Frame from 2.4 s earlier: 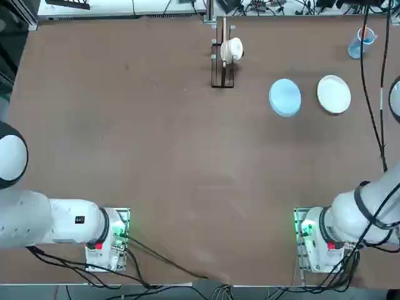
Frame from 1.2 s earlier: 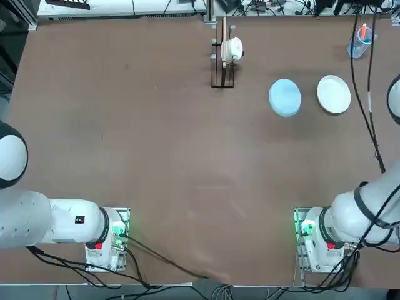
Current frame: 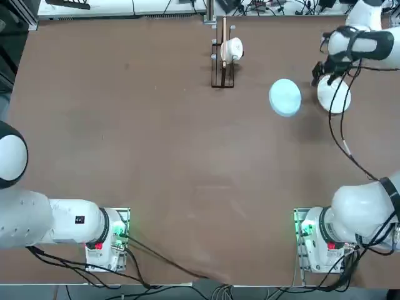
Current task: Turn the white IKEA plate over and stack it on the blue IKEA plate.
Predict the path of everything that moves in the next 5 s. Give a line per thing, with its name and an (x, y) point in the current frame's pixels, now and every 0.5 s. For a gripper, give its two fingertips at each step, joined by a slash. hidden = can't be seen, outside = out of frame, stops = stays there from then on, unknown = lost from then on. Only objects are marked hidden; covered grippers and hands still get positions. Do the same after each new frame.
white plate: (334, 94) (334, 94) (334, 94) (334, 95) (334, 96) (334, 95) (330, 82) (317, 72) (293, 61) (272, 61) (263, 81)
right gripper: (314, 85)/(329, 84) (312, 92)/(326, 91) (312, 97)/(322, 96) (313, 100)/(321, 98) (315, 100)/(320, 99) (317, 97)/(322, 95) (316, 78)/(320, 76) (306, 63)/(309, 62) (289, 45)/(292, 46) (276, 43)/(277, 44) (271, 69)/(273, 71)

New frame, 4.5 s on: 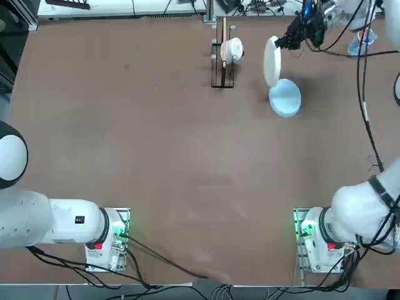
white plate: (272, 61) (263, 81) (266, 92) (270, 93) (274, 94) stops
right gripper: (276, 43)/(277, 44) (271, 69)/(273, 71) (274, 84)/(276, 86) (281, 86)/(282, 89) (288, 89)/(290, 91) (294, 91)/(296, 93) (299, 93)/(301, 95) (305, 90)/(307, 92) (309, 78)/(313, 81) (308, 63)/(317, 66) (306, 56)/(318, 58)

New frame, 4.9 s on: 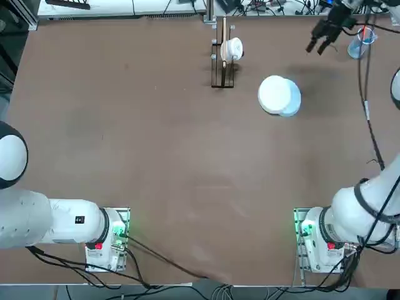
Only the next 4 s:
white plate: (274, 94) (274, 94) (274, 94) (274, 94) (278, 93) (282, 95) (286, 97) stops
right gripper: (308, 52)/(320, 54) (298, 67)/(311, 69) (288, 83)/(302, 84) (284, 91)/(299, 92) (289, 90)/(302, 91) (294, 89)/(309, 89) (300, 80)/(316, 80) (308, 50)/(325, 50) (316, 26)/(336, 27)

